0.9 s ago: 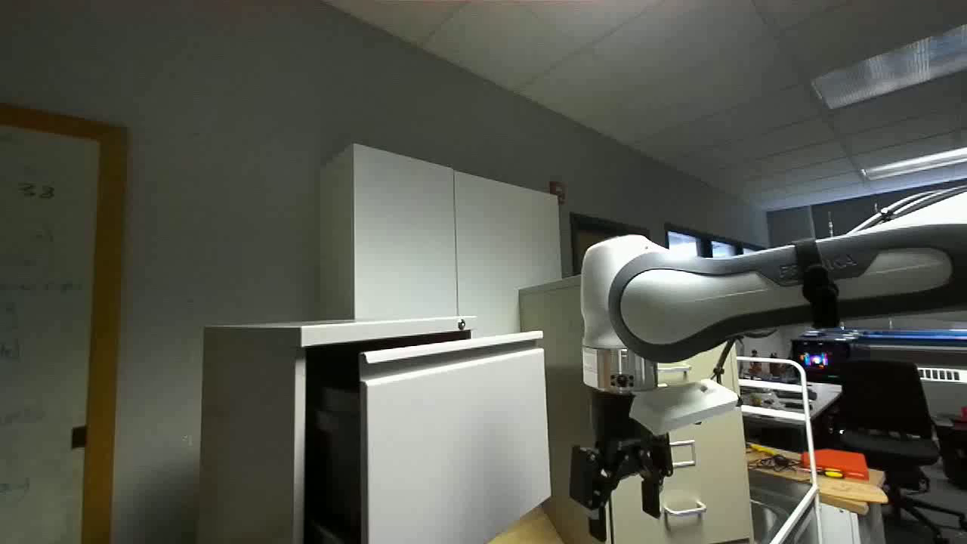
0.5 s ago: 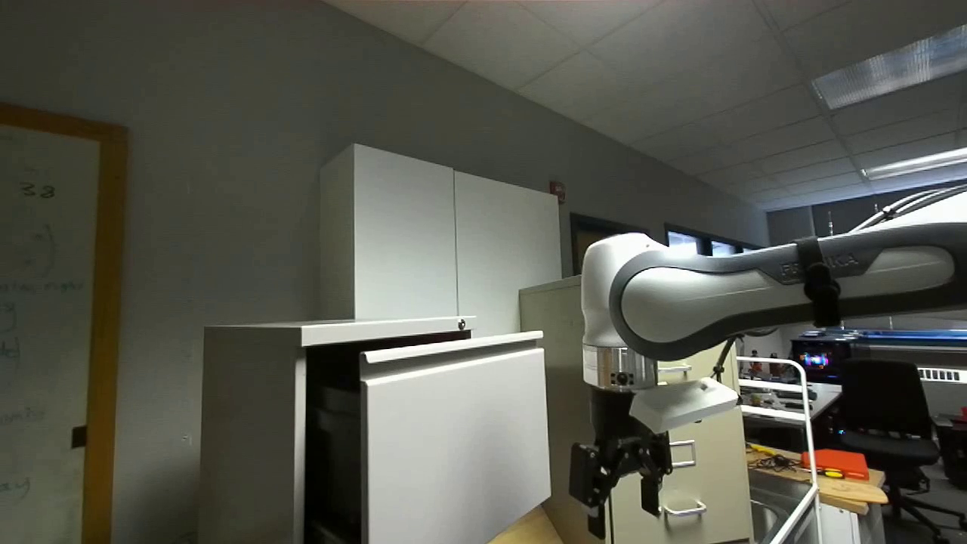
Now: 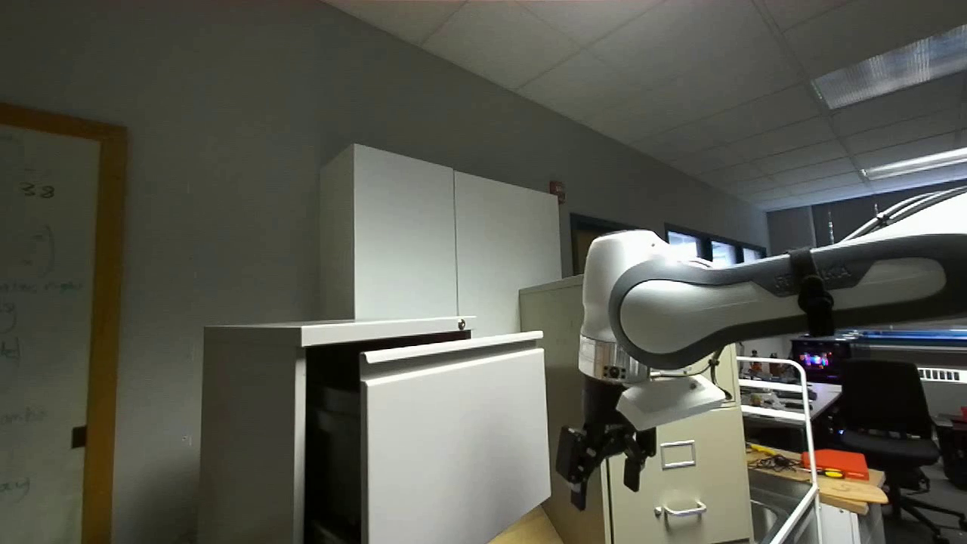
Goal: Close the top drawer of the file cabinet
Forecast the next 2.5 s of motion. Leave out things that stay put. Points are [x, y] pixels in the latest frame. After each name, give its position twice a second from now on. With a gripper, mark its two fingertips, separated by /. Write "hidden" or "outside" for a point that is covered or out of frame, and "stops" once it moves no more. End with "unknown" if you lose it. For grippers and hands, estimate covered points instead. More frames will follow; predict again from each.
light gray cabinet drawer: [441, 446] [441, 446] [436, 445] [427, 443] [411, 440] [396, 435]
gripper: [631, 487]/[583, 505] [571, 418]/[538, 421] [533, 369]/[526, 369] [513, 352]/[513, 352] [487, 349]/[487, 349] [464, 348]/[463, 348]

